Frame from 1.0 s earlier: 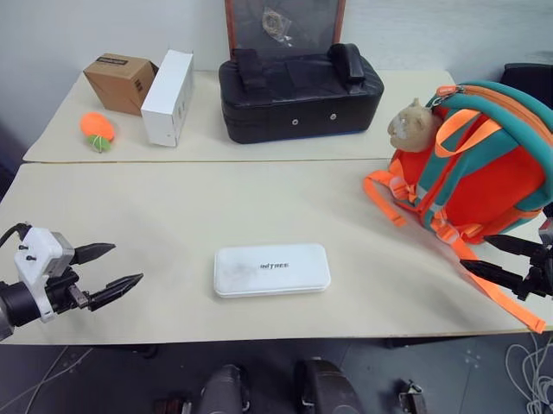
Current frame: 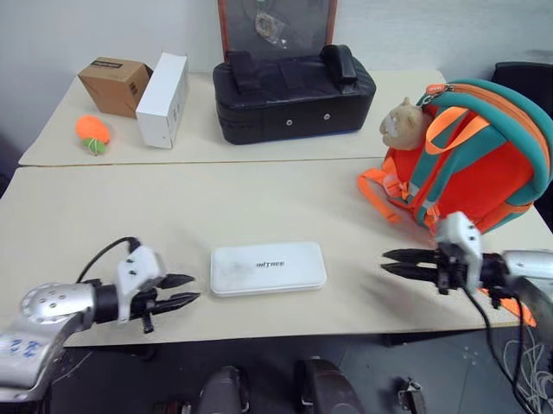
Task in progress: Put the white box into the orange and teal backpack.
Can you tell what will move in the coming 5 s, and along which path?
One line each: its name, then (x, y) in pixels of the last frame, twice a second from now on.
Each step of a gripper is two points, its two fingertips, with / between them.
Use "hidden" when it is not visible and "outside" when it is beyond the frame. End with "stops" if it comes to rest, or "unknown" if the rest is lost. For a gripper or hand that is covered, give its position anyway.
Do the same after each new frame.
white flat box: (270, 269) (273, 268) (276, 267) (281, 263) (286, 260) (287, 250) (267, 221) (247, 192) (227, 165) (202, 114) (244, 132)
orange and teal backpack: (473, 160) (473, 160) (473, 160) (476, 162) (479, 164) (481, 165) (480, 160) (479, 155) (468, 156) (420, 176) (421, 188)
beige plush keychain: (409, 127) (409, 127) (409, 127) (413, 129) (418, 131) (421, 129) (423, 116) (426, 103) (410, 106) (340, 167) (346, 183)
left gripper: (195, 279)/(200, 294) (198, 276)/(204, 286) (190, 273)/(199, 284) (223, 268)/(226, 277) (256, 264)/(254, 270) (274, 254)/(269, 259) (257, 230)/(252, 234) (241, 205)/(236, 208) (224, 180)/(218, 182) (200, 132)/(194, 130) (234, 150)/(228, 146)
right gripper: (382, 254)/(379, 266) (355, 263)/(354, 267) (342, 269)/(341, 273) (343, 269)/(342, 273) (343, 268)/(343, 273) (349, 260)/(349, 265) (371, 216)/(370, 221) (392, 172)/(391, 178) (403, 159)/(400, 165) (389, 219)/(382, 224) (398, 238)/(392, 244)

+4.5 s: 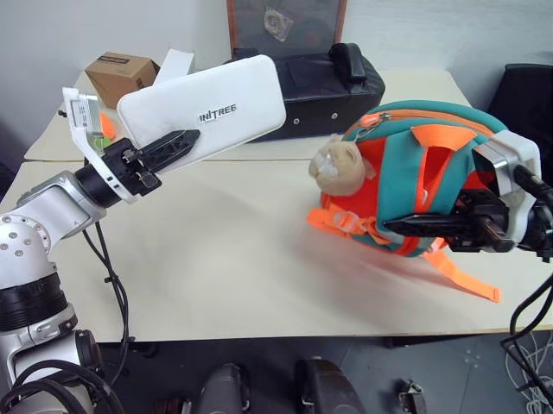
white flat box: (202, 114) (244, 132) (285, 149) (297, 142) (318, 125) (319, 157) (359, 177) hidden hidden hidden hidden
orange and teal backpack: (420, 176) (421, 188) (422, 200) (427, 206) (426, 205) (424, 205) (425, 204) (415, 205) (402, 203) (399, 203) (396, 203)
beige plush keychain: (340, 167) (346, 183) (353, 198) (360, 197) (358, 198) (353, 208) (328, 207) (326, 208) (318, 200) (304, 184) (290, 167)
left gripper: (200, 132)/(194, 130) (234, 150)/(228, 146) (267, 168)/(262, 161) (277, 160)/(273, 153) (293, 146)/(288, 139) (294, 174)/(291, 167) (344, 195)/(343, 185) (345, 201)/(344, 177) (291, 200)/(290, 160) (292, 188)/(288, 156) (293, 175)/(286, 152)
right gripper: (389, 219)/(382, 224) (398, 238)/(392, 244) (408, 257)/(402, 264) (415, 263)/(410, 270) (410, 261)/(404, 268) (400, 255)/(394, 261) (387, 259)/(381, 265) (374, 262)/(368, 268) (366, 261)/(360, 267) stops

